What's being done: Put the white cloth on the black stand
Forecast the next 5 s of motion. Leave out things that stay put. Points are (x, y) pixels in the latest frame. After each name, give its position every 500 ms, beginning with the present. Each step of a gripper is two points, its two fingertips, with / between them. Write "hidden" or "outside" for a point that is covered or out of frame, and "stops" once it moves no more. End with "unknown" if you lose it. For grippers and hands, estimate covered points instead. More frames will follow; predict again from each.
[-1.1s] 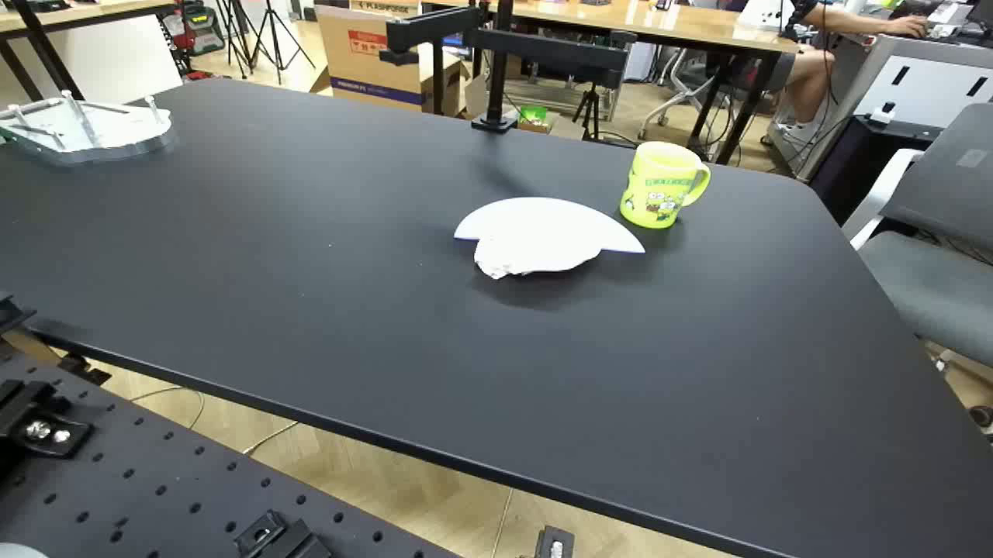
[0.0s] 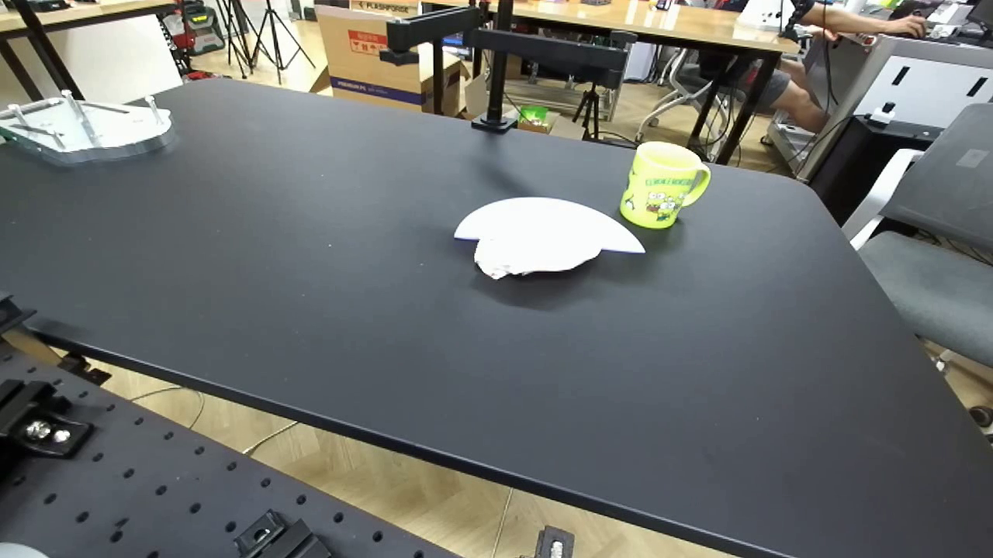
black two-finger gripper: outside outside (469, 46)/(565, 60) (501, 88)/(600, 107) (519, 131)/(615, 153) (528, 166)/(618, 189) (530, 193)/(614, 215) (544, 223)/(622, 243) (560, 240)/(618, 260) (575, 249)/(591, 256) (569, 235)/(580, 238)

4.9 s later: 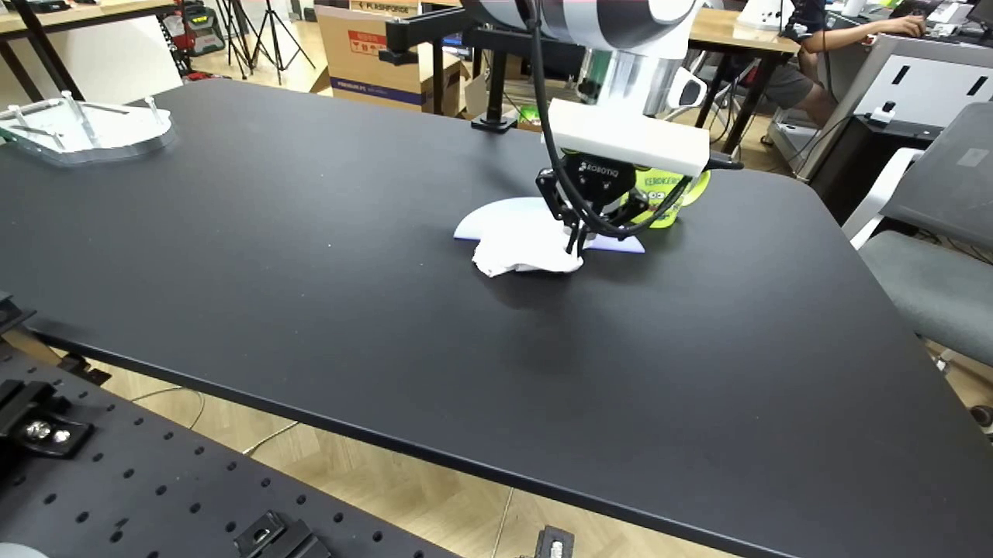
white cloth: (531, 245) (540, 216) (521, 102) (475, 67) (430, 31) (419, 27) (414, 27) (406, 34) stops
black two-finger gripper: (568, 253)/(579, 256) (569, 181)/(581, 185) (537, 19)/(551, 22) outside outside outside outside outside outside outside outside

